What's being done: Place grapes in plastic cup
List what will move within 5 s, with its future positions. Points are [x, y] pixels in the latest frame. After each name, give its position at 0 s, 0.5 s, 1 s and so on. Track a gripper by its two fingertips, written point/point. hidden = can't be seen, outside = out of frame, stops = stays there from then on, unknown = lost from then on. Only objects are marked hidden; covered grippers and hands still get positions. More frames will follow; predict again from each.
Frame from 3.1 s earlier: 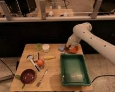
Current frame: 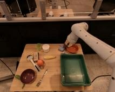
bunch of dark red grapes: [66, 47] [66, 47] [65, 44] [61, 41] [57, 40] [53, 40] [50, 40] [47, 40] [44, 40] [41, 41] [39, 41]
robot's right gripper: [67, 46]/[67, 45] [67, 45]/[66, 45] [67, 44]/[66, 44] [62, 39]/[61, 38] [58, 39]/[57, 39] [54, 39]/[54, 39] [51, 39]/[50, 38] [48, 39]/[47, 39] [45, 40]/[44, 40] [42, 41]/[41, 41] [40, 41]/[39, 40]

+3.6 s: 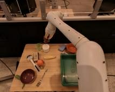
bunch of dark red grapes: [46, 40] [43, 41] [41, 41] [39, 41] [38, 41] [37, 42] [37, 42] [37, 43] [38, 42] [38, 42] [38, 44]
robot's right gripper: [47, 39]/[47, 39] [44, 40]/[43, 40] [41, 41]/[41, 41] [40, 41]/[39, 40] [38, 41]/[37, 41] [37, 42]/[36, 41] [37, 42]/[36, 41] [37, 42]/[37, 42] [38, 42]/[37, 41] [39, 42]/[36, 41] [42, 43]/[34, 40]

